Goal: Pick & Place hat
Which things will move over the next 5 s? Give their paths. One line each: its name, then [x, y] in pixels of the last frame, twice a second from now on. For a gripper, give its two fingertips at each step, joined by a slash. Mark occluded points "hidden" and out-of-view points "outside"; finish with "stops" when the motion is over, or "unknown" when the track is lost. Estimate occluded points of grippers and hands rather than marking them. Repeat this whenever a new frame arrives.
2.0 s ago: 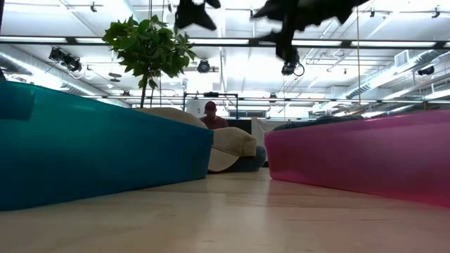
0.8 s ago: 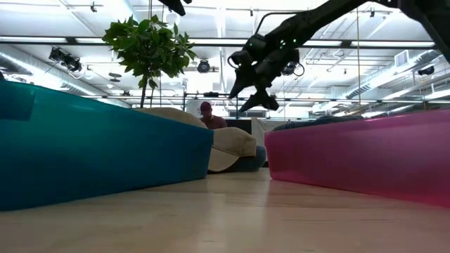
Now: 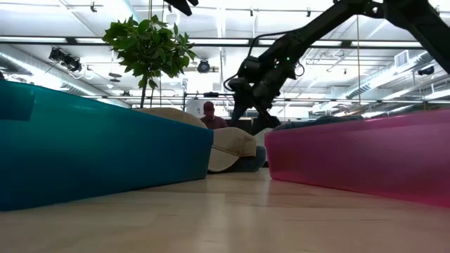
tan baseball cap: [225, 148] [225, 148] [224, 148] [221, 126] [238, 77] [255, 27] [252, 11] [250, 10] [247, 6] [229, 15] [181, 28]
robot's left gripper: [191, 14]/[198, 4] [192, 14]/[200, 3] [192, 14]/[199, 3] [192, 14]/[199, 4] [192, 17]/[201, 7] outside outside outside outside outside outside
robot's right gripper: [232, 123]/[246, 137] [226, 123]/[240, 138] [228, 127]/[231, 131] [227, 100]/[227, 100] [242, 19]/[242, 19] outside outside outside outside outside outside

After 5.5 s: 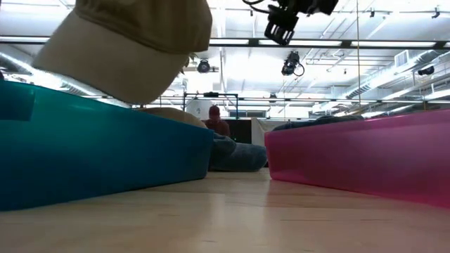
tan baseball cap: [134, 41] [134, 44] [128, 48] [113, 53] [116, 65] [123, 79] [131, 93] [136, 100] [140, 106] [144, 111] [145, 111]
teal plastic bin: [88, 144] [88, 144] [88, 144] [88, 144] [88, 144] [88, 144] [88, 144] [90, 145] [94, 146] stops
robot's left gripper: outside outside outside outside [78, 36]/[77, 35] [113, 53]/[113, 52] [130, 70]/[129, 70] [138, 99]/[138, 99] [149, 112]/[149, 112] [154, 112]/[149, 108] [160, 76]/[152, 65]
robot's right gripper: outside/[274, 5] outside outside outside outside outside outside outside stops

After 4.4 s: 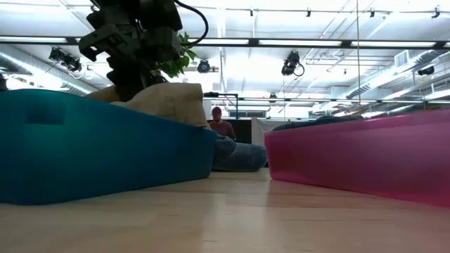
blue denim baseball cap: [231, 155] [231, 155] [231, 155] [231, 155] [231, 155] [231, 155] [231, 155] [228, 154] [228, 146] [236, 115] [250, 57]
robot's left gripper: [153, 112]/[149, 109] [159, 84]/[151, 74] [166, 53]/[165, 45] [173, 29]/[174, 23] outside outside outside outside outside outside outside
robot's right gripper: outside outside outside [246, 55]/[259, 74] [260, 90]/[272, 103] [260, 124]/[270, 136] [256, 142]/[267, 155] [252, 144]/[258, 151] [253, 134]/[253, 135] [259, 86]/[259, 86] [288, 31]/[288, 32]

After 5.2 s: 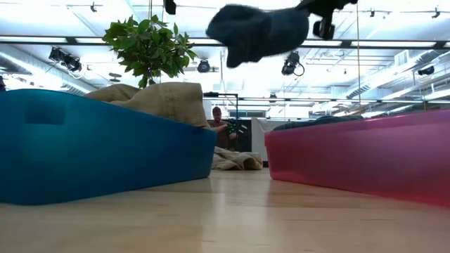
blue denim baseball cap: [257, 33] [264, 0] [267, 0] [265, 0] [262, 0] [255, 0] [242, 0] [231, 0] [249, 0] [298, 0] [340, 8]
robot's right gripper: [298, 9]/[298, 10] outside outside outside outside outside outside outside/[364, 7] outside outside outside

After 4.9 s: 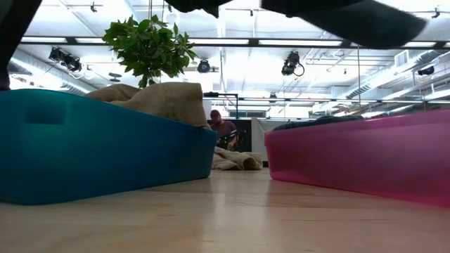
blue denim baseball cap: [337, 1] [351, 33] [353, 40] [351, 38] [340, 13] [340, 28] [341, 5] [341, 12] [359, 34] [382, 57] [372, 53]

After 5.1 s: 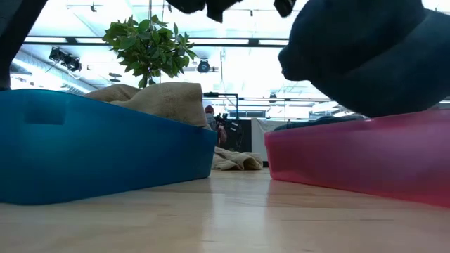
blue denim baseball cap: [368, 51] [361, 55] [365, 77] [353, 88] [346, 96] [344, 106] [342, 111] [340, 113] [341, 115] [342, 115] [346, 112]
robot's right gripper: outside outside [405, 21]/[405, 21] [370, 52]/[369, 53] [348, 74]/[347, 74] [350, 108]/[350, 108] [358, 124]/[357, 124] [363, 120]/[363, 120] [370, 124]/[369, 124] [369, 122]/[368, 122] [386, 98]/[375, 106]

